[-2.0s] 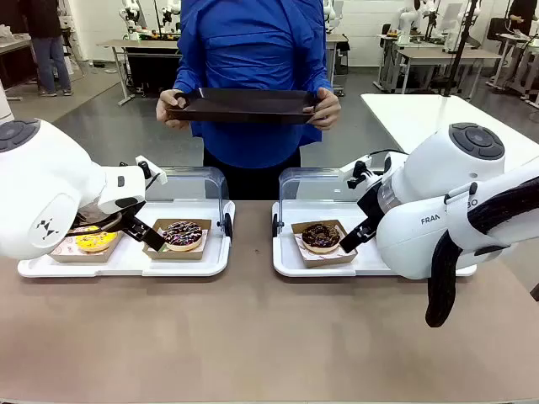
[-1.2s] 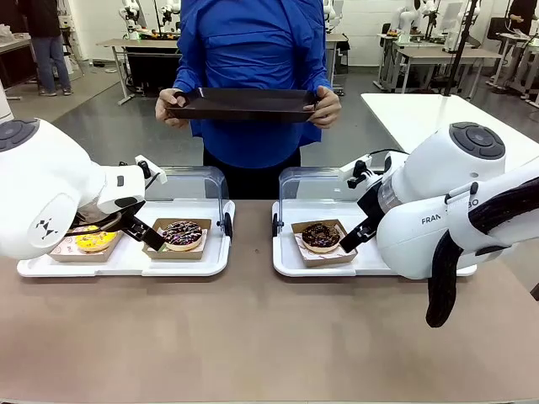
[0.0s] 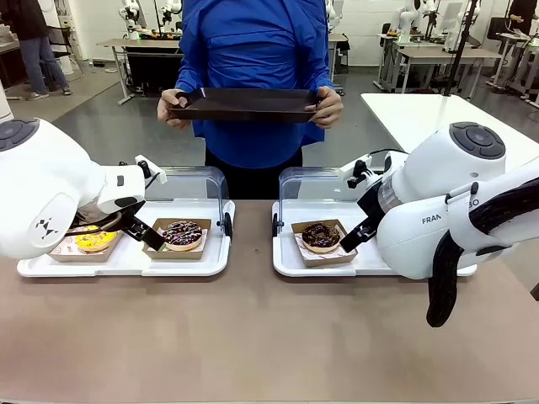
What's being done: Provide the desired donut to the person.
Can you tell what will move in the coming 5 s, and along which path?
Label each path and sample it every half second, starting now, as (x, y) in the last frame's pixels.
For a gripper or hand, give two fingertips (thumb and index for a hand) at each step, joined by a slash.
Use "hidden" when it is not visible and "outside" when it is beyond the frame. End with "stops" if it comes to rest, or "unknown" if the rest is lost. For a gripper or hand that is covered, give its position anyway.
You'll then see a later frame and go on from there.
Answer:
black serving tray: (246, 104) (245, 104) (245, 104) (244, 104) (243, 104) (242, 104) (241, 104) (240, 105) (241, 106) (256, 105) (272, 106)
hand on the left: (178, 103)/(169, 117) (177, 102)/(168, 116) (177, 102)/(168, 116) (176, 102)/(168, 116) (174, 102)/(166, 116) (174, 104)/(164, 118) (174, 104)/(164, 119) (173, 104)/(164, 119) (167, 113)/(153, 125) (142, 147)/(105, 148) (108, 161)/(68, 167)
hand on the right: (321, 93)/(306, 109) (321, 93)/(307, 107) (321, 92)/(306, 106) (320, 92)/(306, 105) (319, 92)/(304, 105) (318, 93)/(303, 108) (317, 93)/(303, 108) (314, 94)/(303, 108) (309, 100)/(303, 107) (324, 102)/(318, 105) (337, 101)/(333, 105)
robot's left gripper: (161, 248)/(134, 230) (125, 222)/(101, 207) (38, 212)/(21, 199) (14, 191)/(2, 181) (17, 175)/(5, 166) (20, 177)/(8, 167) stops
robot's right gripper: (373, 228)/(345, 247) (420, 193)/(399, 215) (465, 179)/(457, 203) (458, 166)/(451, 189) (454, 164)/(446, 186) (463, 169)/(450, 189) stops

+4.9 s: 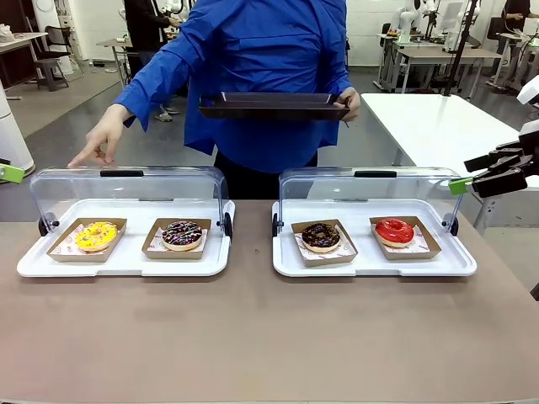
black serving tray: (275, 106) (263, 106) (245, 104) (241, 103) stops
hand on the right: (339, 101)/(334, 105) (330, 101)/(325, 105) (316, 98)/(309, 103) (310, 96)/(303, 100) stops
robot's left gripper: (22, 178)/(10, 169) (22, 178)/(10, 169) (22, 178)/(9, 169) (23, 189)/(10, 177) (5, 249)/(11, 216) (2, 250)/(15, 216) (26, 265)/(47, 232) (48, 258)/(63, 229) (49, 257)/(63, 230) (48, 260)/(65, 233) (62, 259)/(64, 255)

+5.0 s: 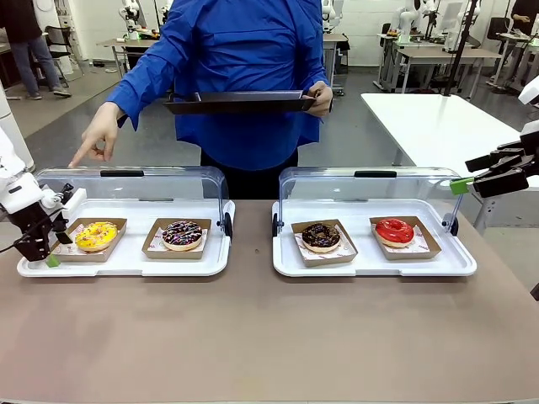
yellow sprinkled donut in cardboard box: (88, 240) (89, 237) (86, 239) (71, 244) (42, 212) (39, 192) stops
black serving tray: (240, 102) (240, 102) (241, 102) (242, 102) (242, 103) (236, 105) (232, 107) (239, 110) (248, 132) (249, 151) (250, 151)
hand on the left: (108, 160)/(69, 167) (107, 160)/(69, 167) (108, 160)/(69, 167) (108, 160)/(69, 167) (108, 159)/(69, 167) (159, 135)/(147, 145) (176, 109)/(173, 128) (177, 106)/(168, 121) (184, 122)/(174, 139) (182, 133)/(174, 151) (184, 133)/(176, 150)
hand on the right: (309, 93)/(302, 97) (309, 93)/(302, 96) (310, 93)/(304, 96) (312, 93)/(305, 97) (312, 94)/(306, 98) (308, 96)/(301, 100) (304, 101)/(296, 106) (307, 111)/(304, 118) (318, 116)/(323, 135) (323, 135)/(329, 157) (322, 134)/(329, 157)
robot's left gripper: (62, 259)/(64, 255) (61, 258)/(63, 255) (61, 256)/(61, 256) (38, 265)/(39, 264) outside/(0, 241) outside stops

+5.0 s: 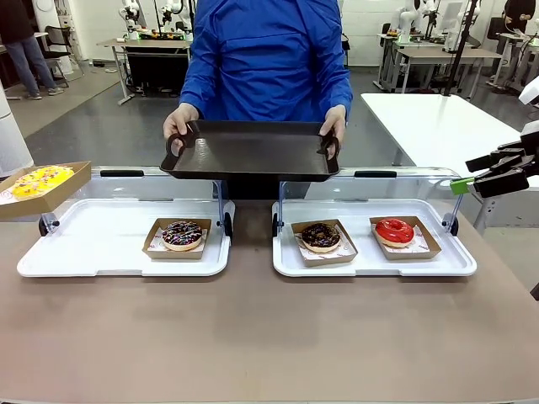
yellow sprinkled donut in cardboard box: (37, 189) (37, 189) (56, 167) (137, 110) (195, 118) (207, 134) (211, 140) (213, 144) (214, 146) (213, 145) (215, 140)
hand on the left: (184, 133)/(176, 150) (182, 130)/(174, 149) (176, 131)/(171, 150) (172, 133)/(168, 152) (171, 134)/(167, 152) (171, 134)/(168, 152) (170, 135)/(167, 153) (170, 135)/(167, 153) (170, 136)/(166, 153) (170, 135)/(167, 152) (174, 130)/(170, 148)
hand on the right: (322, 134)/(329, 157) (319, 132)/(329, 157) (317, 137)/(326, 158) (314, 139)/(325, 158) (312, 141)/(324, 159) (311, 143)/(324, 159) (310, 144)/(324, 159) (310, 144)/(323, 160) (310, 145)/(323, 160) (309, 145)/(323, 159) (310, 139)/(321, 153)
robot's left gripper: outside outside outside (95, 120)/(95, 120) (171, 128)/(171, 127) (183, 145)/(183, 145) (187, 151)/(187, 150) (187, 161)/(195, 145) (181, 159)/(190, 140) (177, 158)/(187, 140) (174, 158)/(184, 141)

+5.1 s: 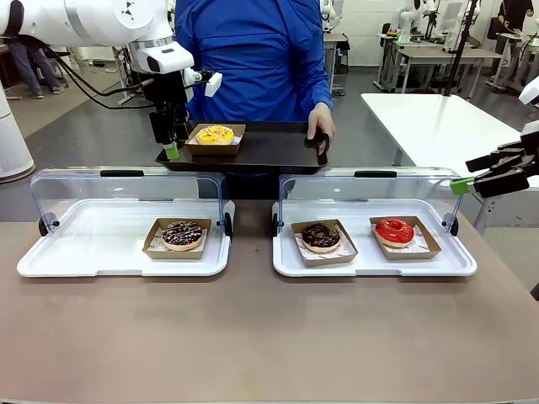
yellow sprinkled donut in cardboard box: (216, 139) (219, 124) (212, 115) (212, 114) (211, 118) (211, 118) (208, 118) stops
black serving tray: (244, 147) (247, 131) (237, 122) (236, 120) (236, 124) (236, 124) (233, 125) stops
hand on the left: (174, 130)/(170, 147) (179, 116)/(173, 131) (172, 113)/(163, 122) (175, 115)/(165, 123) (175, 123)/(163, 130) (175, 123)/(163, 130) (172, 121)/(161, 130) (171, 118)/(159, 126) stops
hand on the right: (310, 138)/(320, 152) (312, 125)/(318, 137) (298, 122)/(307, 127) (299, 121)/(307, 125) (298, 124)/(307, 130) (297, 125)/(307, 131) stops
robot's left gripper: (174, 158)/(184, 141) (175, 158)/(185, 141) (175, 158)/(185, 141) (163, 160)/(173, 142) (66, 184)/(74, 165) (30, 186)/(34, 167) (35, 179)/(35, 158) (42, 179)/(41, 160) stops

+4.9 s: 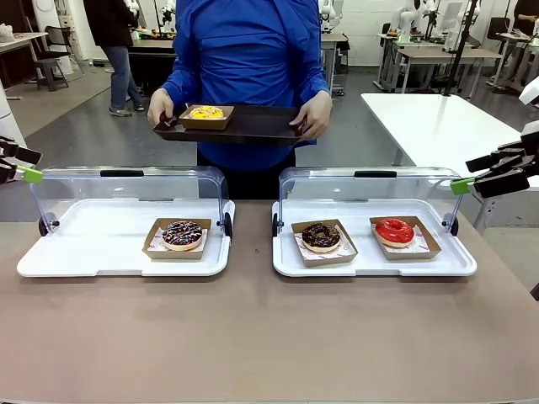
yellow sprinkled donut in cardboard box: (206, 117) (207, 115) (195, 116) (189, 117) (192, 117) (205, 115) (207, 115) stops
black serving tray: (230, 124) (230, 122) (218, 125) (213, 127) (216, 127) (228, 125) (230, 125) stops
hand on the left: (168, 116)/(157, 125) (170, 113)/(159, 122) (158, 115)/(147, 123) (151, 115)/(140, 124) (154, 114)/(142, 123) (169, 112)/(157, 120) (172, 112)/(159, 120) (174, 112)/(161, 120) stops
hand on the right: (290, 124)/(302, 131) (309, 138)/(320, 145) (310, 152)/(321, 164) (310, 154)/(321, 167) stops
robot's right gripper: (468, 168)/(453, 188) (468, 168)/(453, 188) (468, 168)/(453, 188) (468, 168)/(453, 188) (468, 168)/(453, 188) (431, 167)/(423, 195) (334, 232)/(345, 270) (339, 241)/(351, 274) (335, 238)/(347, 270) (342, 248)/(345, 255) (346, 259)/(347, 261)

